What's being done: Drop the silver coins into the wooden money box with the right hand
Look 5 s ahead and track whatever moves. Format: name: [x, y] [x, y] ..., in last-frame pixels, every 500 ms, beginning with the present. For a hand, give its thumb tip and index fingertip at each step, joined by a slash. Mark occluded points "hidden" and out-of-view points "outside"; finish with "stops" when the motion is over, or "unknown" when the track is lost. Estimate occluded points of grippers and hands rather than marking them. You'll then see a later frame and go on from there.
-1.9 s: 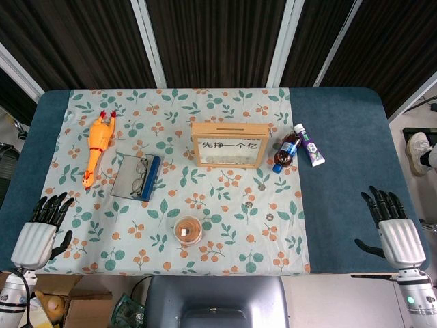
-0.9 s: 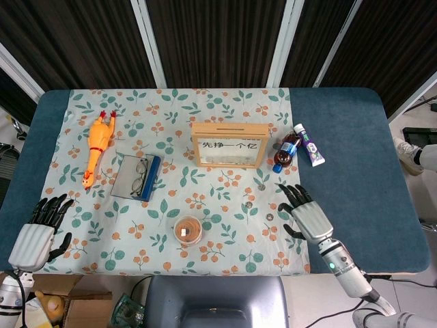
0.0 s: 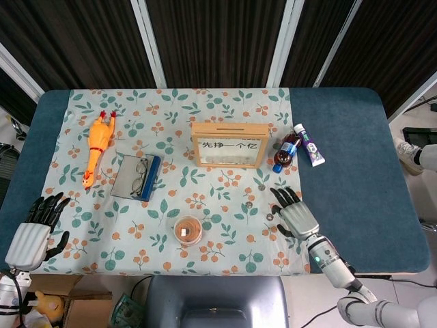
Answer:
silver coin: [270, 217] [270, 217] [270, 217] [270, 217] [270, 217] [270, 217] [268, 213] [273, 168] hidden hidden hidden
left robot hand: [67, 232]/[70, 199] [65, 231]/[67, 198] [64, 231]/[66, 198] [63, 230]/[64, 197] [61, 230]/[63, 197] [61, 230]/[61, 196] [61, 230]/[63, 197] [63, 230]/[65, 197] [60, 229]/[60, 196] stops
right robot hand: [278, 225]/[273, 213] [275, 225]/[270, 214] [274, 224]/[270, 214] [272, 222]/[269, 216] [270, 220]/[269, 216] [270, 219]/[269, 216] [268, 214]/[268, 210] [273, 169]/[272, 165] [250, 133]/[250, 129] [240, 123]/[239, 118] [238, 127]/[237, 121]

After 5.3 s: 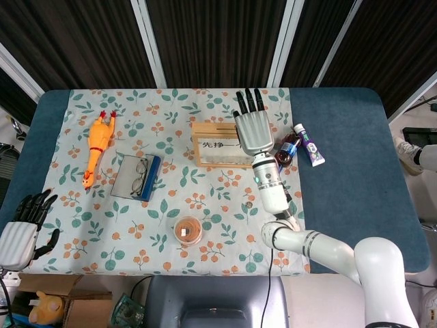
right robot hand: [237, 127]/[236, 122] [237, 128]/[236, 124] [236, 137]/[233, 128] [243, 172]/[238, 160] [262, 210]/[257, 202] [260, 211]/[256, 202] [256, 210]/[252, 200] [253, 210]/[249, 202] stops

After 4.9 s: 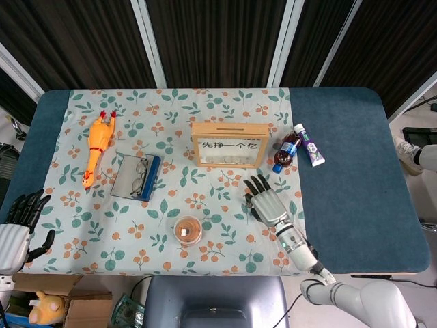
silver coin: [249, 204] [249, 204] [248, 204] [248, 205] [246, 205] [244, 202] [243, 195] hidden hidden hidden hidden
right robot hand: [251, 208]/[249, 202] [250, 208]/[247, 202] [250, 208]/[247, 202] [249, 208]/[246, 203] [246, 207]/[245, 203] [244, 203]/[243, 200] [242, 185]/[242, 181] [242, 141]/[241, 137] [236, 118]/[234, 111] [232, 127]/[231, 122] [233, 129]/[231, 124]

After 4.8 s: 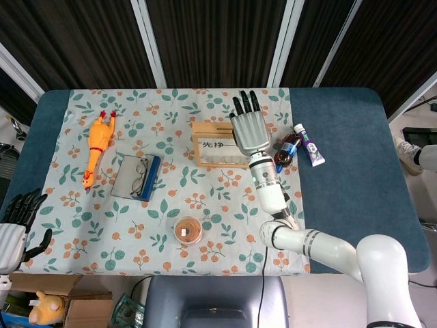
right robot hand: [233, 129]/[231, 124] [233, 130]/[231, 124] [232, 130]/[230, 121] [229, 134]/[226, 123] [253, 168]/[248, 155] [272, 194]/[268, 184] [269, 193]/[265, 185] [267, 192]/[264, 184] stops

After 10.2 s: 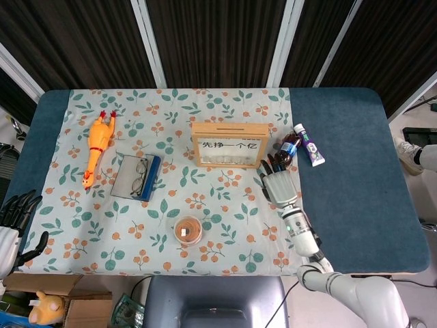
silver coin: [264, 187] [268, 185] [266, 143] [235, 124] hidden hidden hidden hidden hidden hidden hidden
left robot hand: [46, 232]/[42, 197] [48, 232]/[44, 197] [53, 231]/[51, 196] [48, 228]/[45, 193] [46, 226]/[43, 191] [46, 225]/[42, 190] [46, 225]/[42, 190] [46, 225]/[43, 190] [46, 225]/[43, 190] [46, 225]/[42, 191] [43, 227]/[38, 192]
right robot hand: [264, 189]/[263, 184] [268, 187]/[269, 183] [266, 146]/[268, 141] [233, 126]/[235, 122] [238, 128]/[240, 124] [237, 131]/[238, 127] [235, 132]/[236, 128] [235, 130]/[236, 125] [236, 128]/[234, 120] [254, 143]/[251, 125] [300, 182]/[295, 141]

